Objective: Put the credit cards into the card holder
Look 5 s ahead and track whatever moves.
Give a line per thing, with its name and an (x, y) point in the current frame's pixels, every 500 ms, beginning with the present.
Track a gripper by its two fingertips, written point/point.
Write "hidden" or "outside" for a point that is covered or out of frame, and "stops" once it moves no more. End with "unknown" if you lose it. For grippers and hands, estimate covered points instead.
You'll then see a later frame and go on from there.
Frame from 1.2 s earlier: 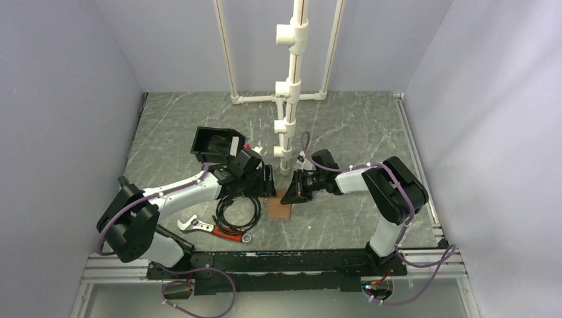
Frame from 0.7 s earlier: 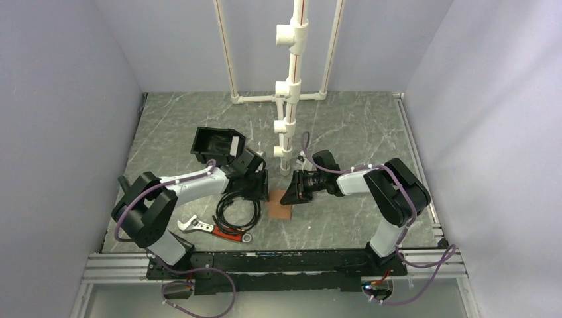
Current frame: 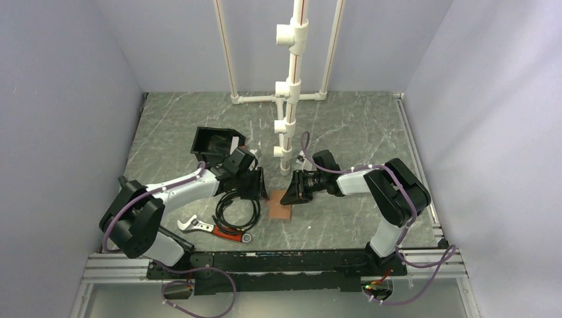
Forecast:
robot's left gripper: (260, 198)/(267, 198) (263, 197)/(266, 197) (264, 199)/(264, 199) (272, 198)/(272, 198) (274, 202)/(274, 202) (276, 203)/(276, 203) stops

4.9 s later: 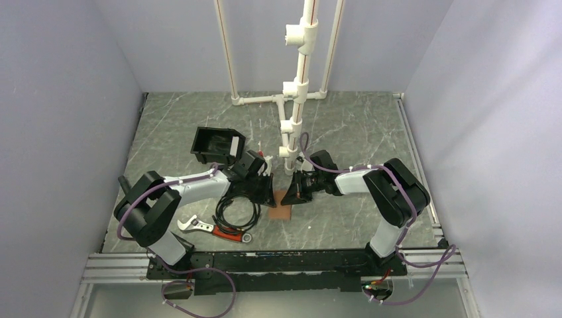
brown leather card holder: (280, 205) (280, 205) (279, 205) (279, 205) (279, 205) (279, 205) (280, 205) (280, 204) (278, 203) (355, 175) (390, 154)
robot's left gripper: (276, 206)/(276, 206) (276, 206)/(276, 206) (274, 205)/(274, 205) (275, 205)/(275, 205) (276, 205)/(276, 205) (279, 206)/(279, 206) (268, 191)/(277, 190) (254, 197)/(264, 197) (244, 199)/(255, 200) (240, 201)/(252, 203) (224, 184)/(239, 187)
robot's right gripper: (281, 204)/(281, 204) (281, 204)/(281, 204) (280, 203)/(280, 204) (280, 204)/(280, 204) (280, 204)/(280, 204) (280, 204)/(280, 204) (281, 203)/(286, 204) (280, 202)/(295, 206) (285, 200)/(285, 200) (362, 178)/(362, 178) (396, 138)/(407, 154)

